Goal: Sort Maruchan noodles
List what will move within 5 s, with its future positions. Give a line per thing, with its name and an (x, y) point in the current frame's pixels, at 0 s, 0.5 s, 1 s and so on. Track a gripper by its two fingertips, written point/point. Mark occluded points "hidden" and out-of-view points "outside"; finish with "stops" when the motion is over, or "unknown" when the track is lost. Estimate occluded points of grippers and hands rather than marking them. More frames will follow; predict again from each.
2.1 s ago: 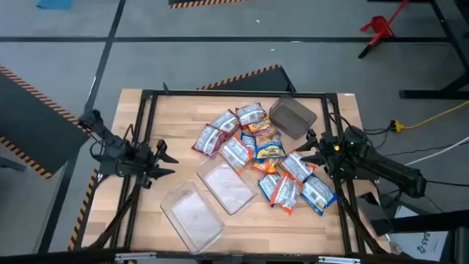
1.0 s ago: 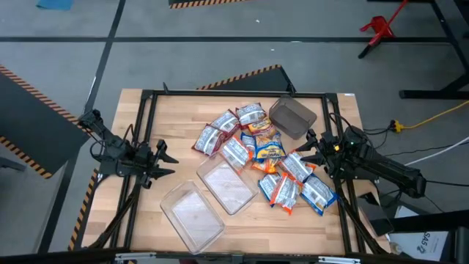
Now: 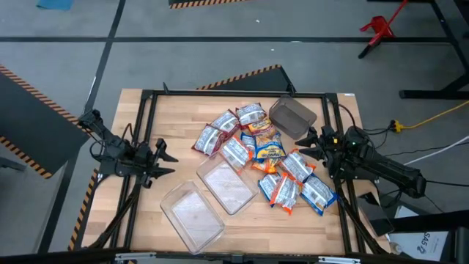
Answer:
robot's left gripper: (178, 162)/(175, 170) (177, 160)/(174, 169) (177, 155)/(174, 163) (174, 150)/(171, 159) (166, 140)/(163, 146) (162, 129)/(158, 135) (163, 131)/(160, 137) stops
robot's right gripper: (298, 151)/(295, 145) (300, 147)/(296, 141) (303, 141)/(299, 135) (307, 129)/(304, 123) (305, 119)/(310, 112) (300, 135)/(309, 125) (280, 137)/(290, 128) (270, 148)/(281, 138) (270, 146)/(277, 142) (271, 141)/(271, 141) (276, 129)/(276, 129)

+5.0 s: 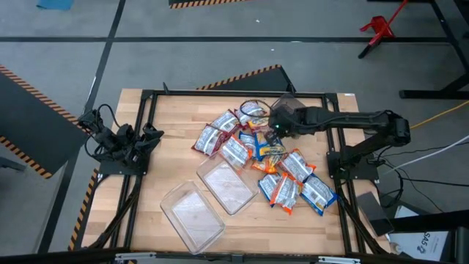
blue and yellow snack bag: (270, 144) (270, 144) (270, 144) (271, 144) (271, 145) (276, 135) (285, 117) (289, 113) (291, 113) (293, 114) (293, 117)
robot's right gripper: (275, 131)/(276, 130) (258, 159)/(262, 144) (260, 158)/(263, 143) (263, 152)/(269, 139) (269, 149)/(269, 149) (262, 143)/(262, 143) (285, 117)/(285, 117) (297, 104)/(297, 104) (301, 108)/(301, 108) (300, 111)/(300, 111) (293, 115)/(295, 113)

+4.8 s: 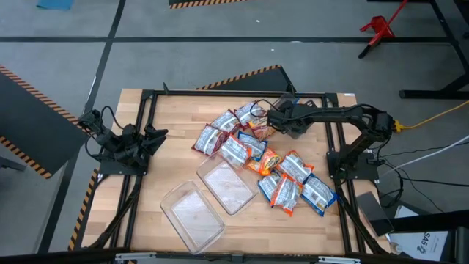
orange snack bag: (287, 194) (287, 194) (287, 194) (287, 194) (287, 194) (287, 194) (286, 194) (286, 194) (286, 196) (288, 197) (279, 185)
robot's right gripper: (298, 113)/(298, 112) (283, 117)/(290, 112) (284, 117)/(293, 112) (284, 123)/(292, 118) (288, 120)/(296, 115) (287, 121)/(295, 115) (285, 154)/(290, 146) (285, 185)/(288, 171) (284, 189)/(285, 176) (285, 189)/(285, 182) (283, 180)/(283, 180)

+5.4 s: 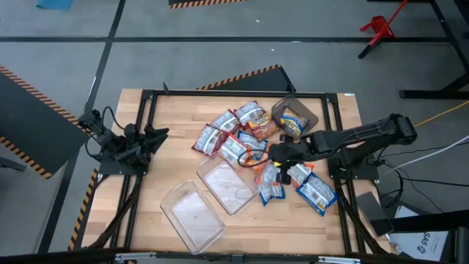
orange snack bag: (270, 172) (252, 164) (235, 156) (226, 157) (224, 165) (223, 169) (225, 173) (228, 176) (231, 180) (230, 183) (230, 185)
robot's right gripper: (270, 162)/(270, 162) (251, 141)/(251, 141) (233, 147)/(233, 147) (229, 152)/(229, 152) (224, 159)/(224, 159) (223, 161)/(223, 161) (222, 177)/(221, 172) (232, 188)/(231, 177) (231, 180)/(231, 168) (239, 197)/(237, 186) (233, 192)/(231, 181)

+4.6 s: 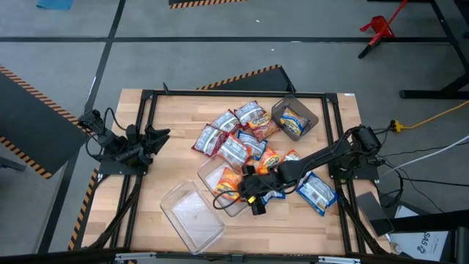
orange snack bag: (229, 184) (230, 186) (232, 188) (235, 190) (238, 193) stops
robot's right gripper: (240, 201)/(238, 190) (233, 190)/(231, 179) (235, 195)/(233, 184) (231, 190)/(229, 179) (234, 191)/(232, 181) (227, 159)/(226, 148) (247, 128)/(249, 118) (258, 124)/(256, 115) (262, 132)/(257, 119) (261, 128)/(259, 123) (256, 124)/(256, 124)

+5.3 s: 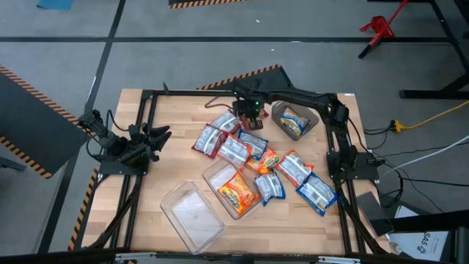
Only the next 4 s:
dark red and yellow snack bag: (248, 116) (222, 151) (207, 173) (195, 192) (192, 200) (188, 205) stops
robot's right gripper: (246, 117)/(246, 117) (217, 145)/(217, 145) (190, 190)/(190, 190) (188, 196)/(188, 196) (190, 198)/(190, 198) (192, 201)/(188, 195) (192, 171)/(190, 165) (241, 128)/(240, 113) (252, 124)/(249, 111)

